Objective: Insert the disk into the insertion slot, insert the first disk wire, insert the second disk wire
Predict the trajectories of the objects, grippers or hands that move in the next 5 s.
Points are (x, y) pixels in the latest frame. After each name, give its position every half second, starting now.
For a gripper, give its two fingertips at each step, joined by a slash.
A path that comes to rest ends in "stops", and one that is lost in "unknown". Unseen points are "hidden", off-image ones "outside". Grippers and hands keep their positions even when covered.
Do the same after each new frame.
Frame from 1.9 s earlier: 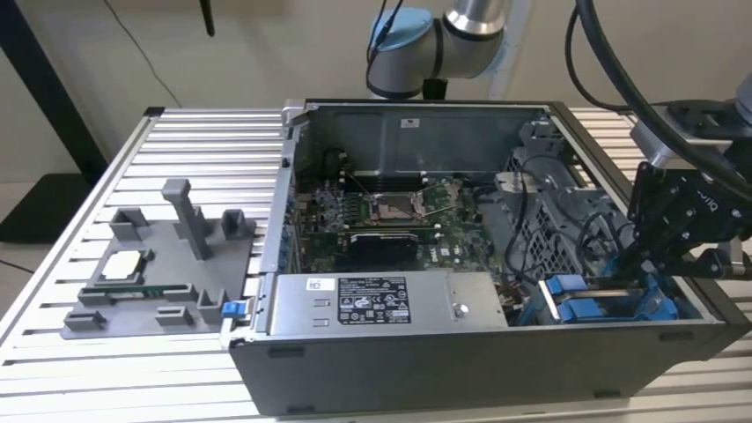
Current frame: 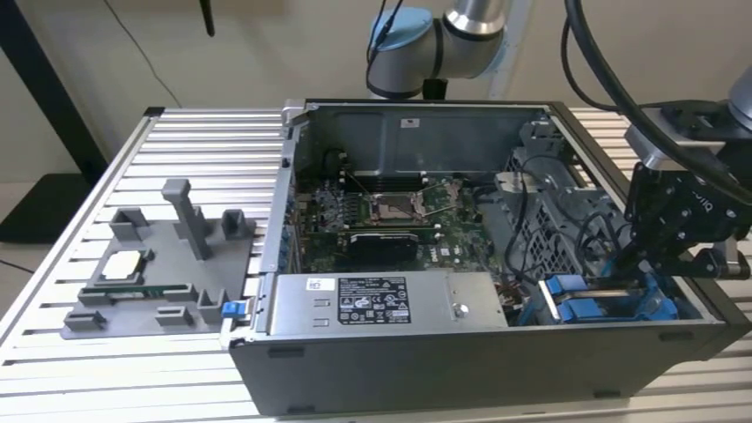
blue disk wire: (617, 251) (618, 252) (618, 253) (618, 254) (618, 255) (618, 256) (622, 257) (626, 258) stops
gripper: (622, 269)/(622, 269) (623, 269)/(623, 269) (622, 270)/(622, 270) (622, 270)/(622, 270) (620, 273)/(620, 273) (609, 235)/(648, 303) (615, 225)/(657, 294) (623, 214)/(667, 284) (628, 207)/(674, 277) (628, 207)/(674, 277) (635, 206)/(682, 276)

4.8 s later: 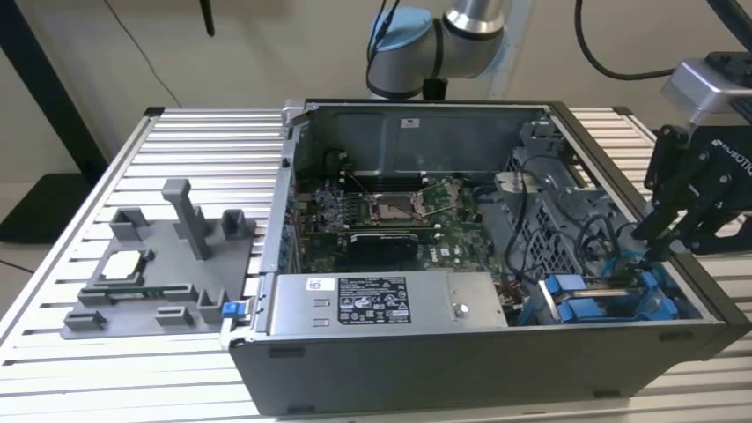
gripper: (632, 207)/(678, 277) (639, 206)/(687, 275) (644, 203)/(692, 272) (646, 200)/(694, 267) (649, 199)/(697, 266) (646, 200)/(694, 267) (645, 198)/(691, 265) stops

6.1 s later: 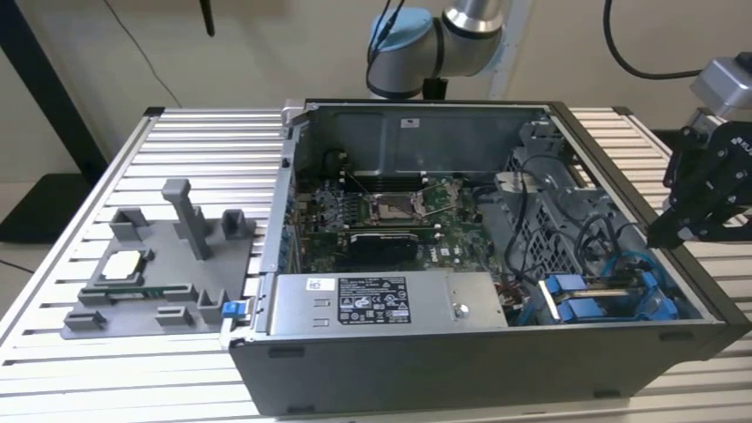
black disk wire: (625, 233) (625, 232) (625, 231) (625, 231) (625, 231) (622, 229) (618, 226) (613, 224) (607, 222) (602, 220) (600, 224)
gripper: (645, 200)/(685, 267) (654, 238)/(654, 238) (654, 238)/(654, 238) (654, 238)/(654, 238) (654, 238)/(654, 238) (652, 236)/(652, 236) (648, 231)/(648, 231) (639, 226)/(639, 226) (628, 225)/(628, 225) (619, 224)/(619, 224) (612, 225)/(612, 225)

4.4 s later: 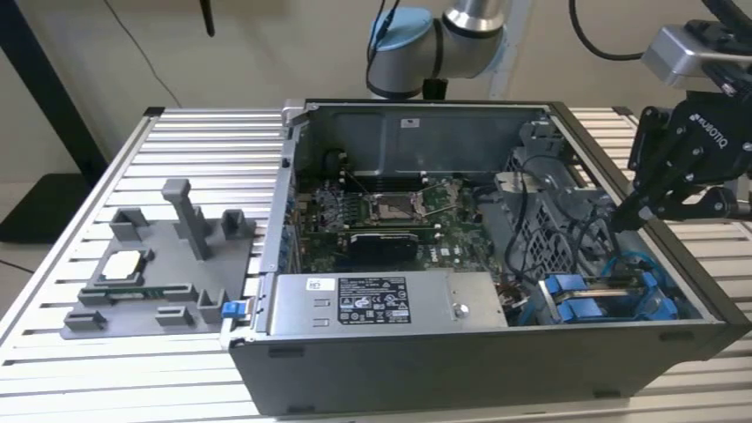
black disk wire: (603, 220) (600, 223) (597, 226) (595, 229) (592, 233) (591, 234) stops
gripper: (620, 224)/(620, 224) (614, 225)/(614, 225) (606, 228)/(606, 228) (605, 238)/(605, 238) (606, 249)/(606, 249) (604, 255)/(604, 255) (603, 259)/(603, 259) (604, 263)/(604, 263) (607, 265)/(607, 265) stops

